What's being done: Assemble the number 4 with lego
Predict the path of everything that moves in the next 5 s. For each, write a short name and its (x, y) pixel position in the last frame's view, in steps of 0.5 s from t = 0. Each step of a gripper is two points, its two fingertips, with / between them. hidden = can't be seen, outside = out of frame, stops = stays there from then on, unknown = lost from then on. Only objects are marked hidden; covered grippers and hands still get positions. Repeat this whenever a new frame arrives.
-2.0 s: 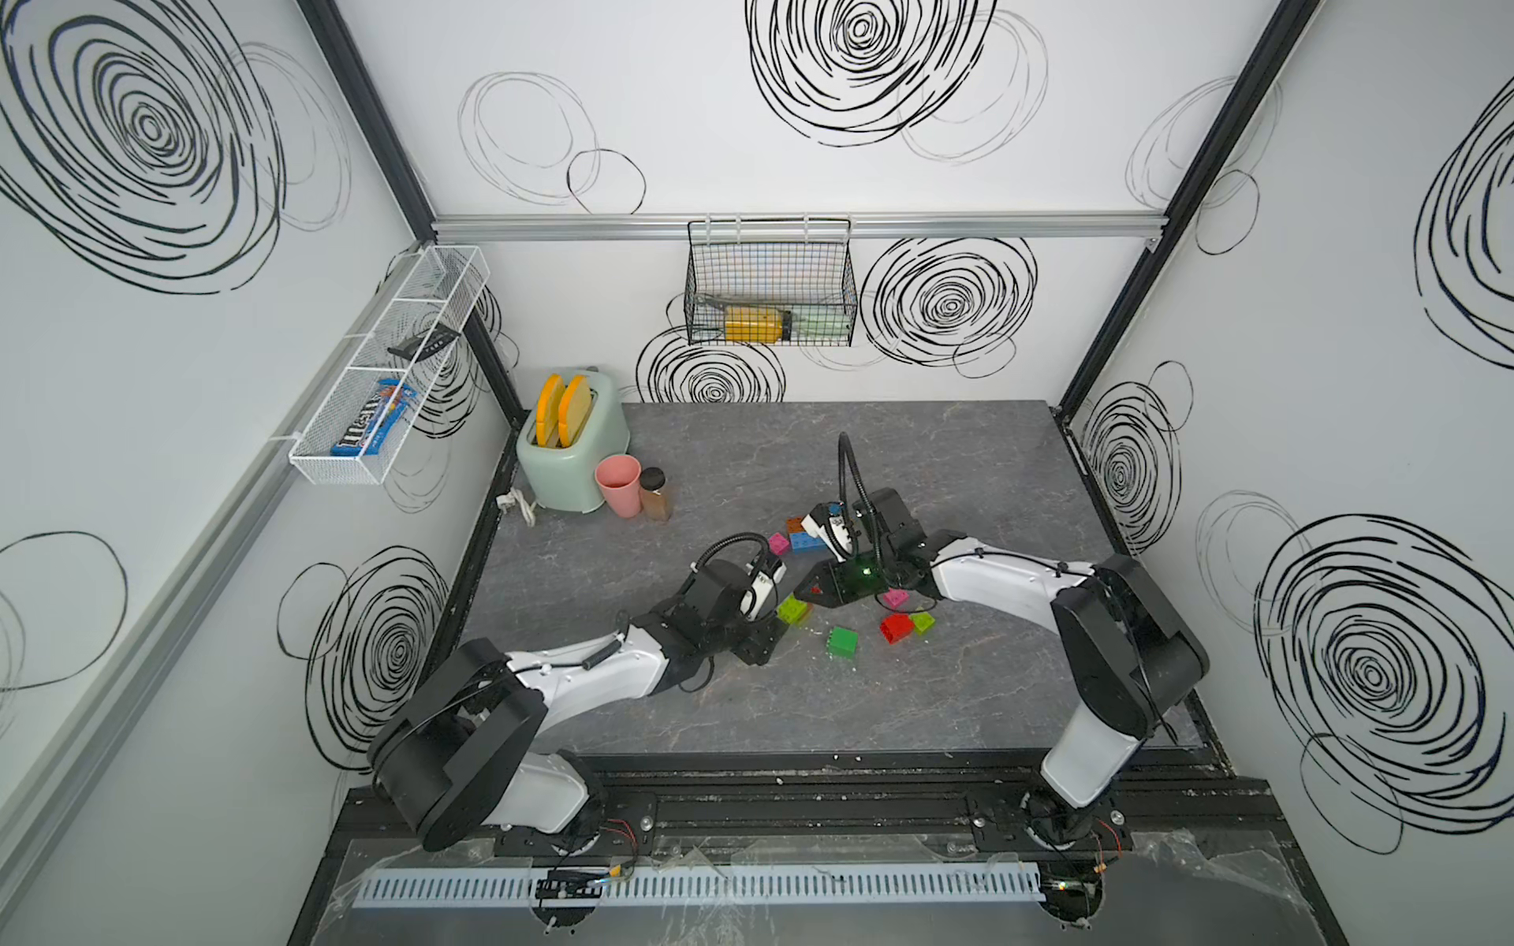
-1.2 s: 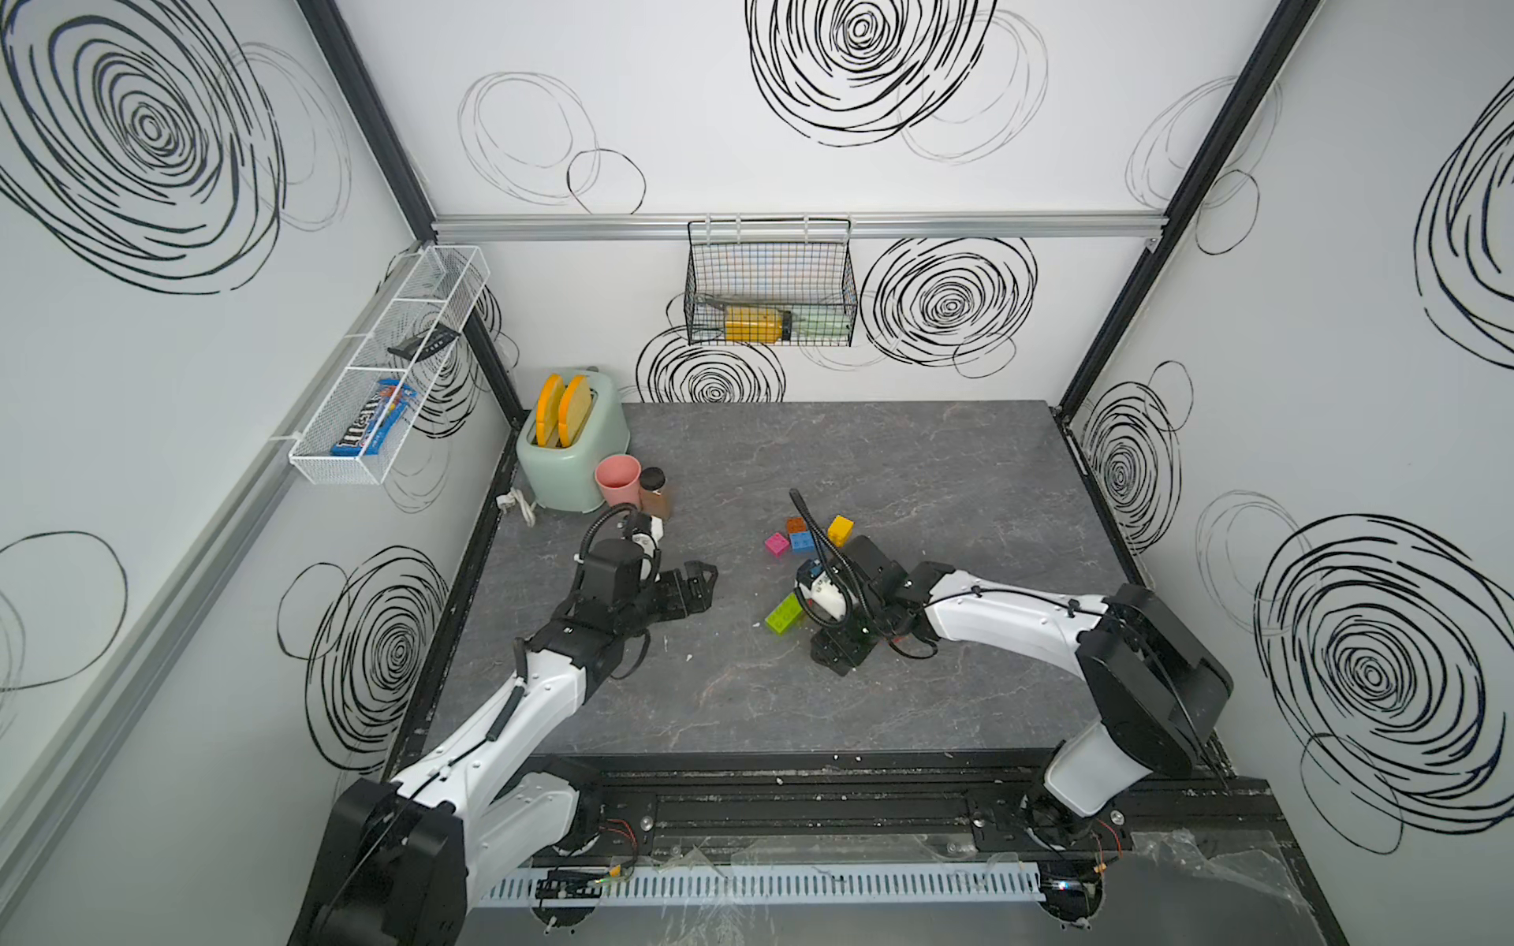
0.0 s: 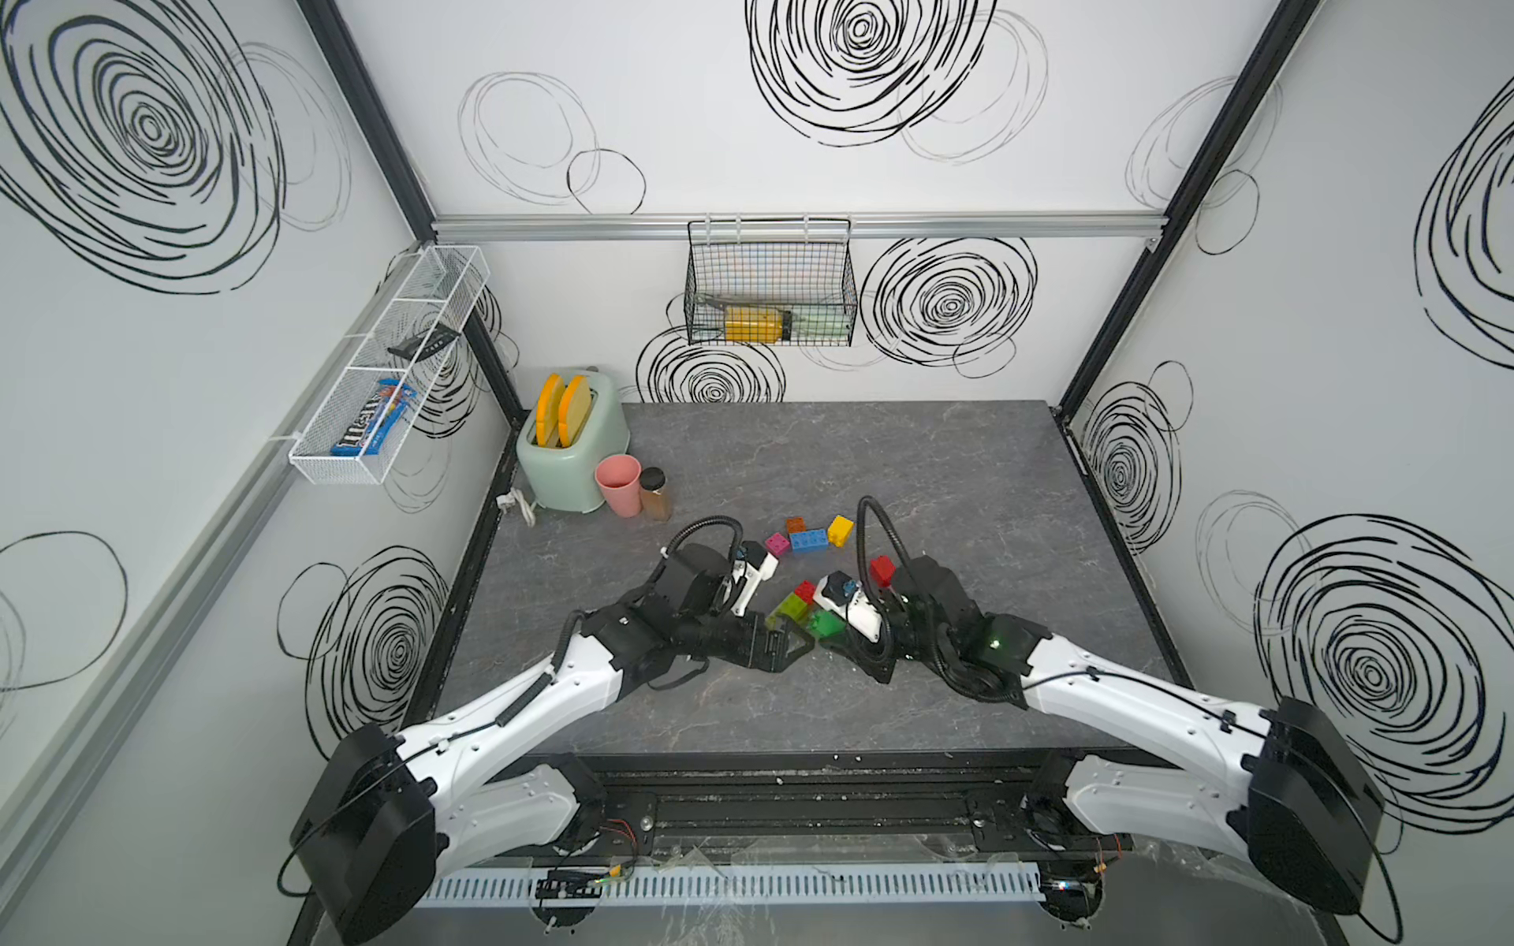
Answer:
left gripper: (804, 650)/(797, 629) (809, 655)/(807, 631) (805, 638)/(811, 610) (807, 622)/(820, 592) (811, 608)/(831, 582) (800, 602)/(821, 576) (800, 605)/(822, 579) (800, 608)/(824, 582) stops
right gripper: (826, 641)/(828, 613) (807, 653)/(816, 627) (847, 636)/(835, 600) (888, 614)/(862, 574) (909, 590)/(895, 559) (905, 593)/(888, 562) (904, 594)/(887, 563) (904, 595)/(886, 564) (904, 596)/(885, 565) (904, 596)/(885, 565) (894, 598)/(863, 572)

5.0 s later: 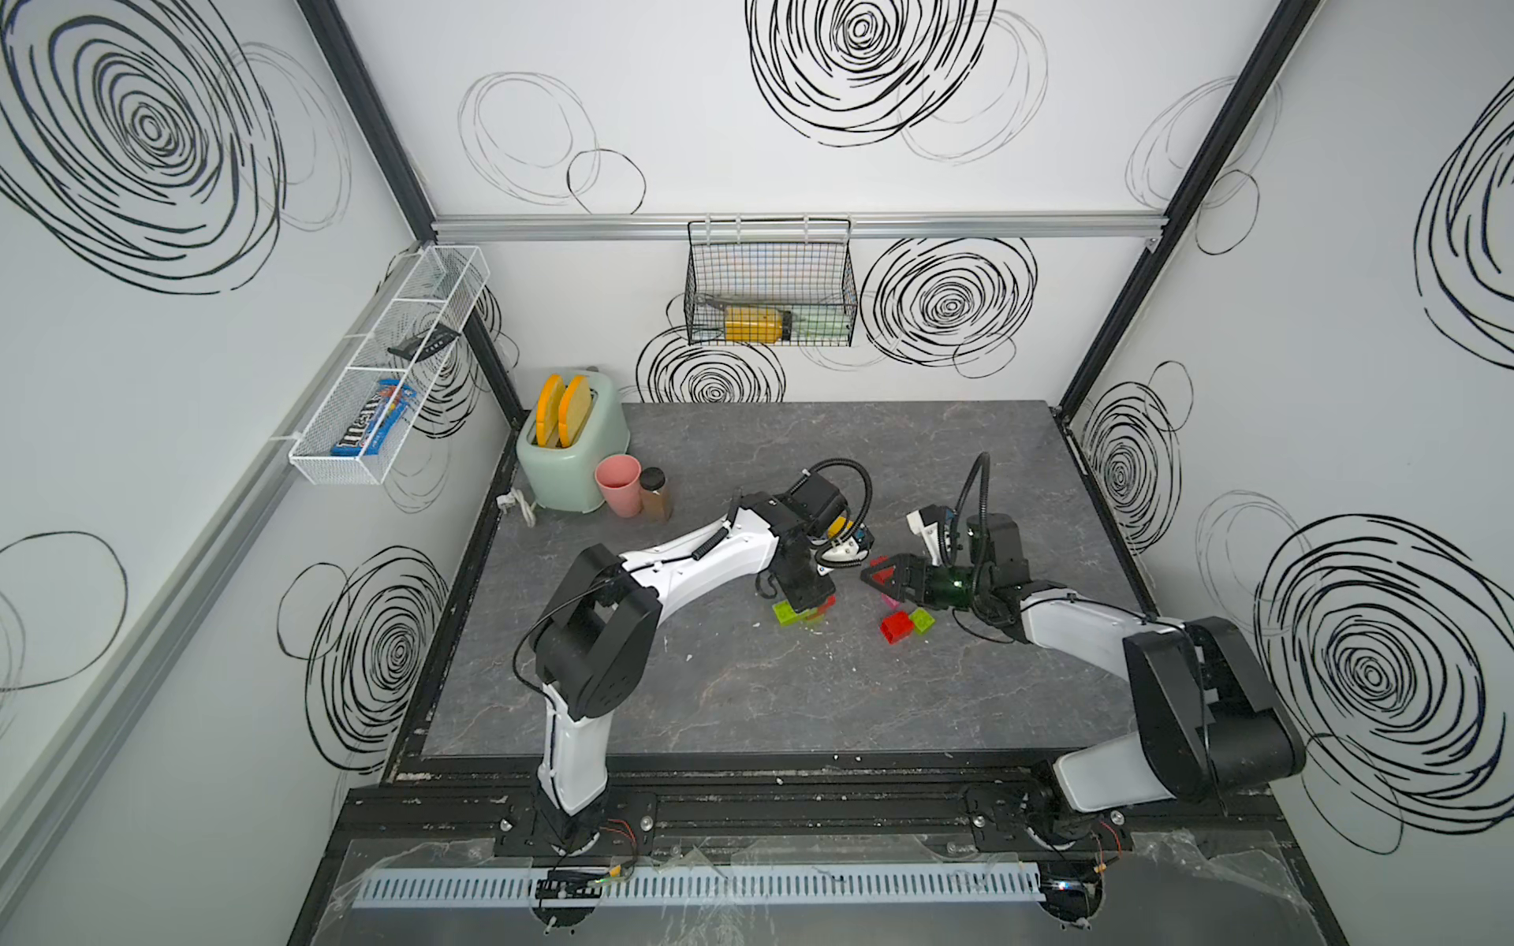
left gripper: (804, 613)/(833, 589) (802, 621)/(831, 600) (800, 630)/(829, 611) (773, 597)/(795, 567) (718, 581)/(727, 537) (700, 592)/(702, 547) (711, 602)/(713, 559) (753, 631)/(759, 592) (762, 639)/(766, 601) (758, 639)/(760, 602) (755, 639)/(754, 603)
right gripper: (894, 598)/(863, 572) (895, 597)/(864, 570) (896, 596)/(865, 568) (891, 597)/(867, 569) (894, 607)/(875, 580) (899, 607)/(879, 582) (899, 599)/(878, 575) (833, 592)/(812, 572) (815, 592)/(794, 575) stops

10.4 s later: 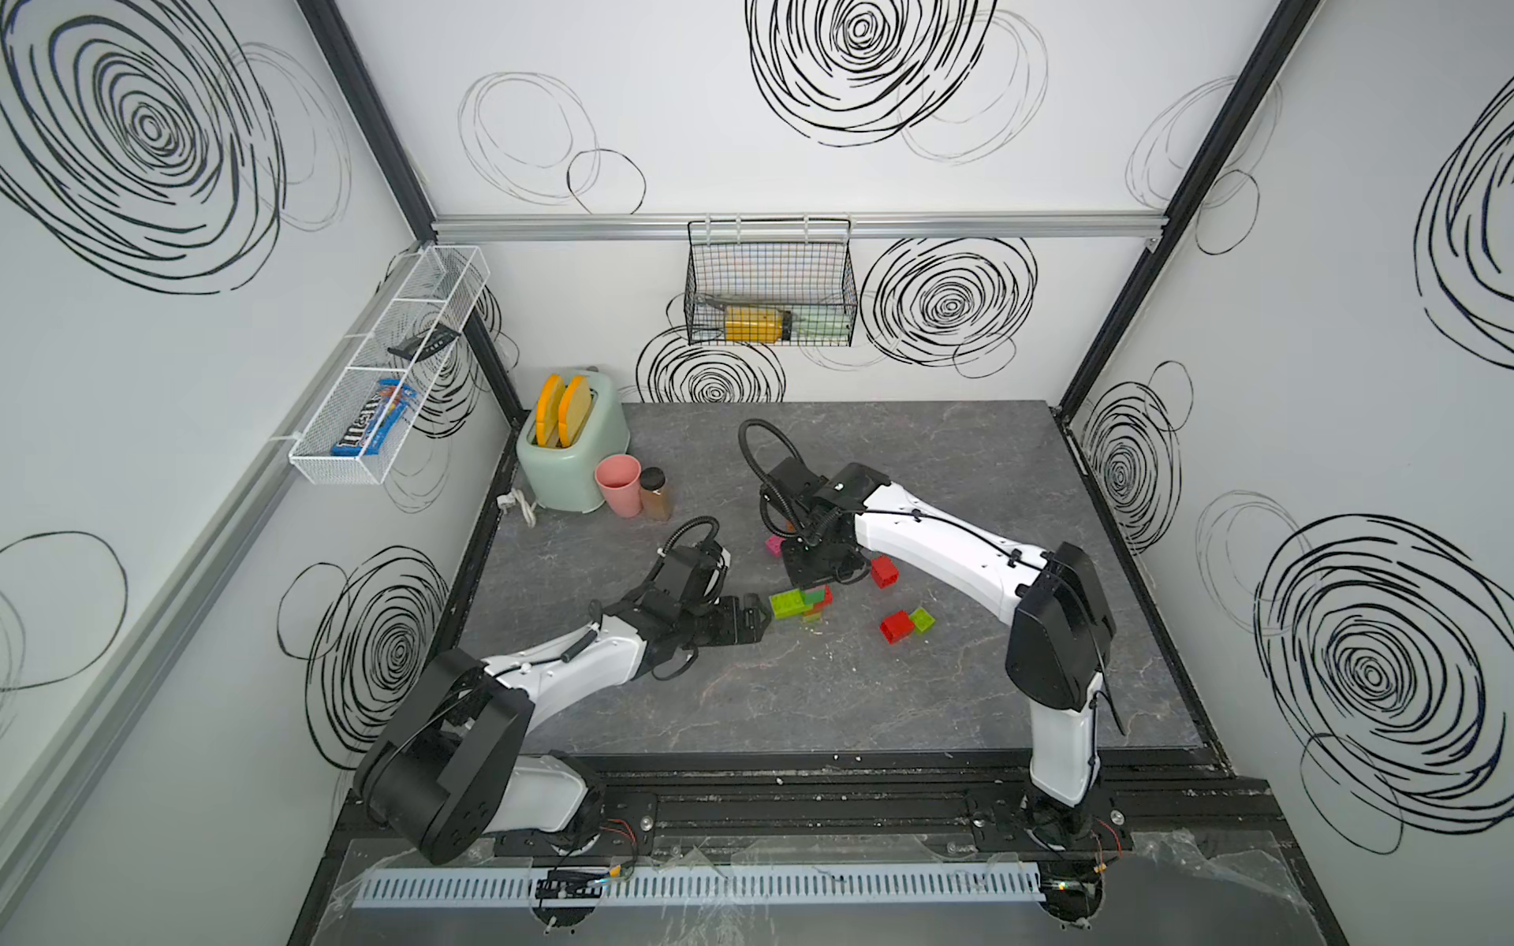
red square brick: (897, 627) (897, 627) (897, 627) (897, 627) (897, 627) (895, 626) (885, 621) (866, 612) (848, 603) (823, 610) (804, 619)
left gripper: (762, 639)/(764, 603) (762, 639)/(764, 603) (758, 643)/(761, 606) (755, 647)/(758, 610) (755, 672)/(761, 631) (748, 693)/(759, 652) (752, 685)/(767, 643) (764, 664)/(785, 624) (776, 643)/(803, 605) (784, 643)/(807, 602) (789, 645)/(805, 608)
right gripper: (821, 584)/(795, 582) (826, 582)/(795, 584) (860, 607)/(839, 591) (894, 631)/(883, 597) (884, 639)/(877, 604) (879, 638)/(868, 606) (881, 632)/(866, 605) (864, 627)/(859, 598) (848, 623)/(853, 590) (823, 629)/(830, 598) (805, 635)/(813, 607)

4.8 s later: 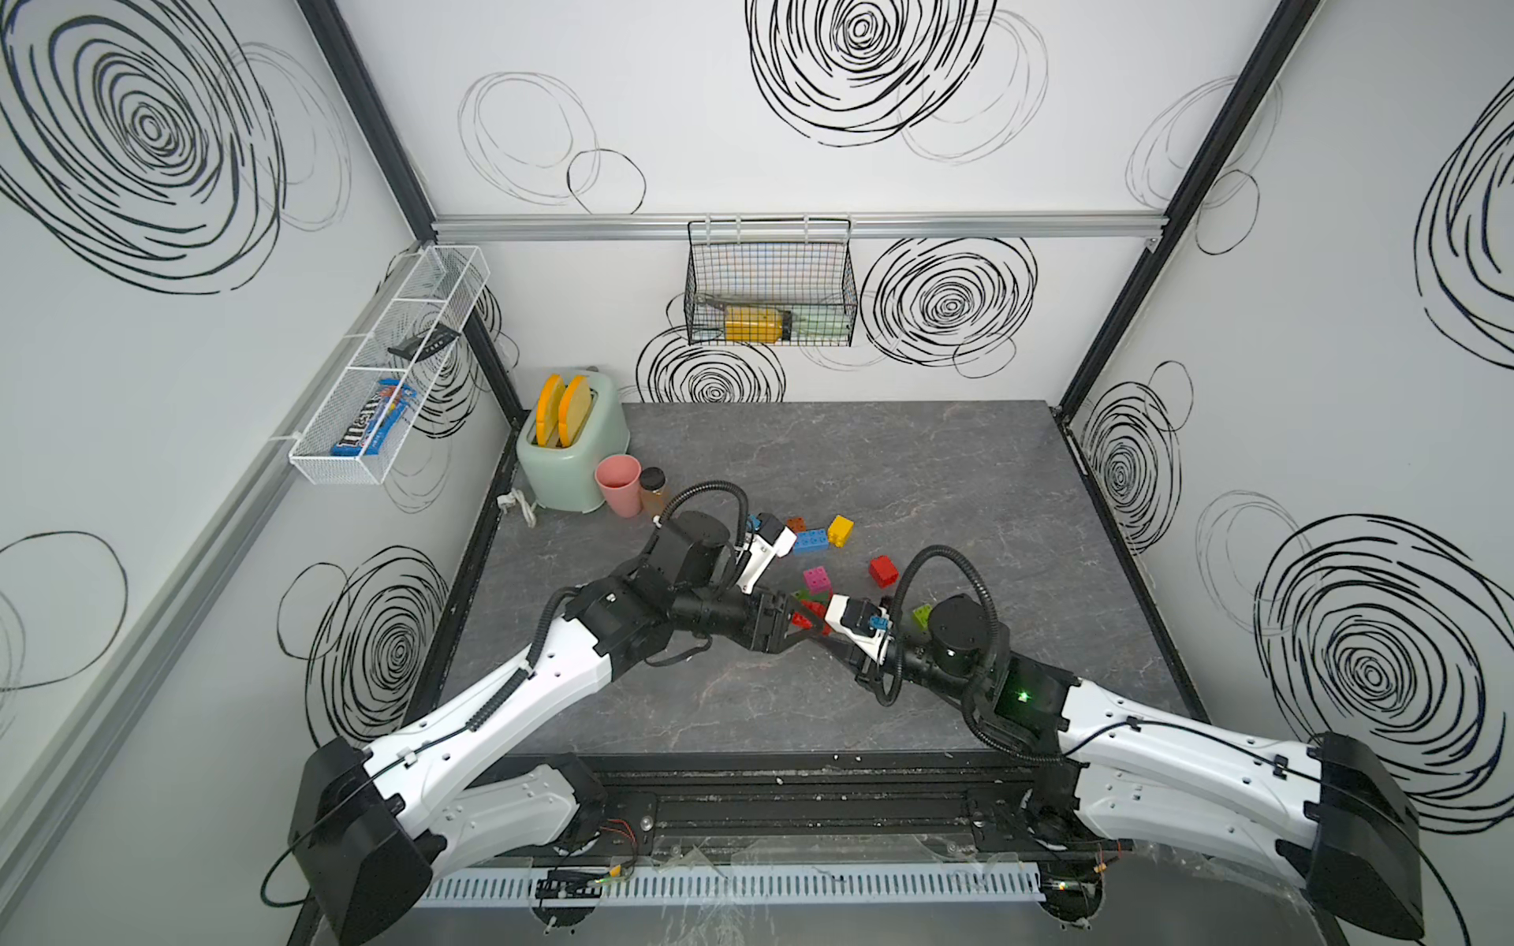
red square brick: (807, 617) (800, 622) hidden hidden (712, 643) (712, 643) hidden hidden (714, 643) stops
left gripper: (788, 646)/(807, 603) (790, 643)/(802, 615) (731, 660)/(731, 631) (731, 642)/(738, 614) (740, 634)/(750, 602) (750, 636)/(755, 601) (748, 672)/(755, 631) (743, 677)/(740, 641) (734, 661)/(715, 638) (730, 653)/(704, 636) (729, 650)/(704, 636)
right gripper: (807, 634)/(814, 605) (802, 636)/(811, 610) (887, 610)/(863, 556) (891, 607)/(870, 555) (888, 612)/(865, 561) (885, 617)/(859, 568) stops

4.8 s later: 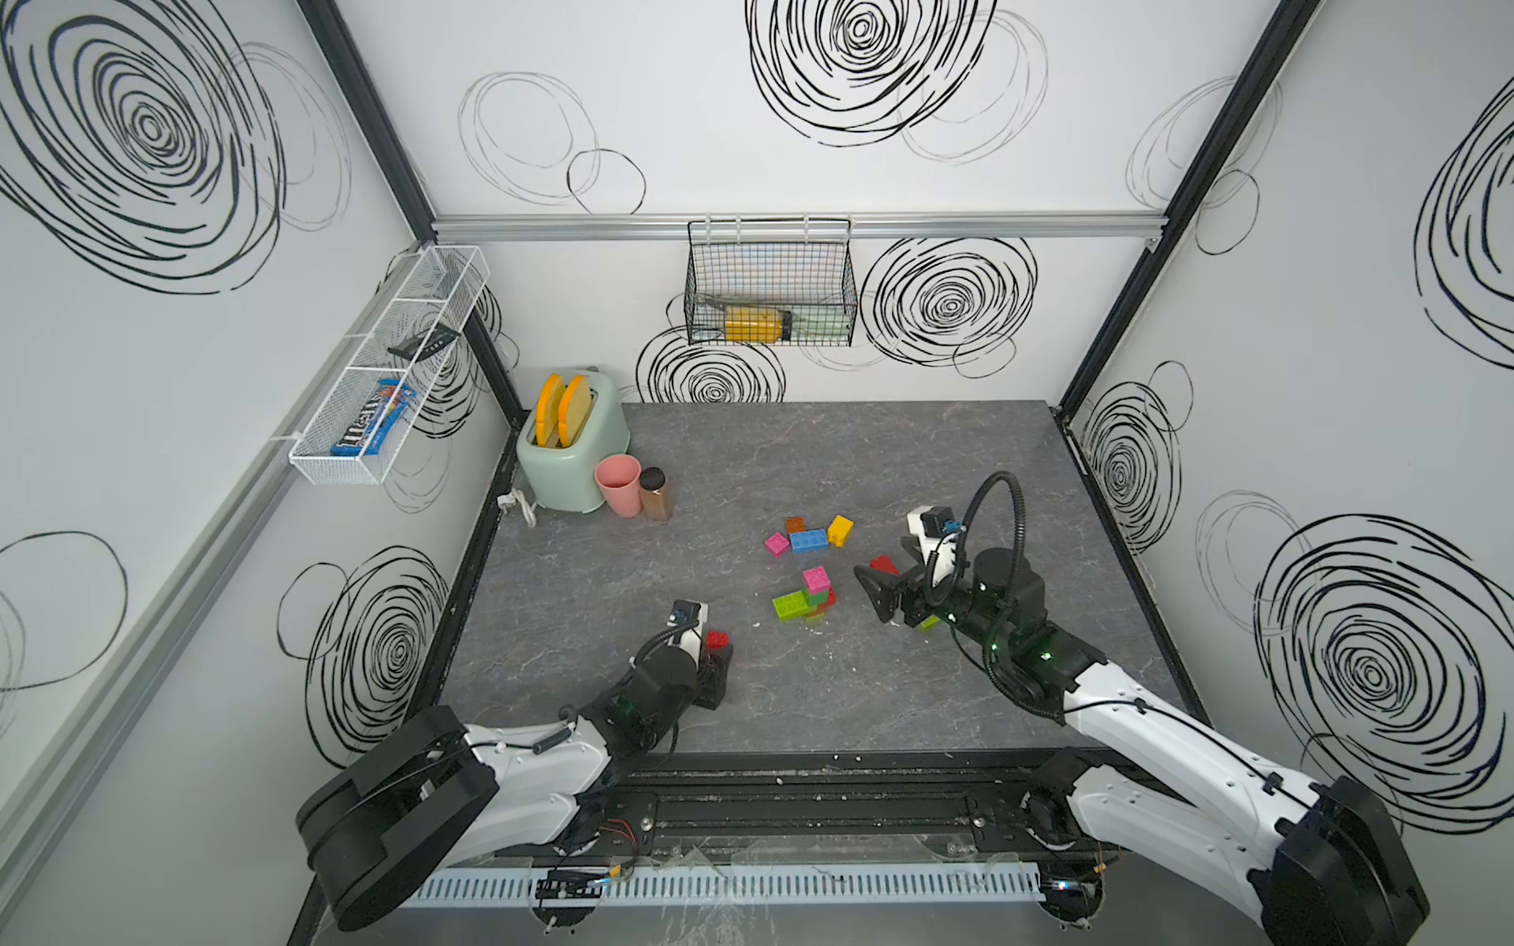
red square brick: (717, 643) (717, 643) (721, 624) (725, 604) (727, 596) (735, 598) (765, 606) (782, 602) stops
left gripper: (729, 650)/(703, 636) (729, 650)/(705, 636) (730, 632)/(706, 618) (731, 613)/(707, 601) (732, 605)/(709, 593) (740, 609)/(719, 594) (772, 621)/(751, 601) (787, 615)/(768, 594) stops
right gripper: (885, 620)/(854, 568) (885, 620)/(854, 568) (861, 625)/(832, 577) (837, 629)/(811, 587) stops

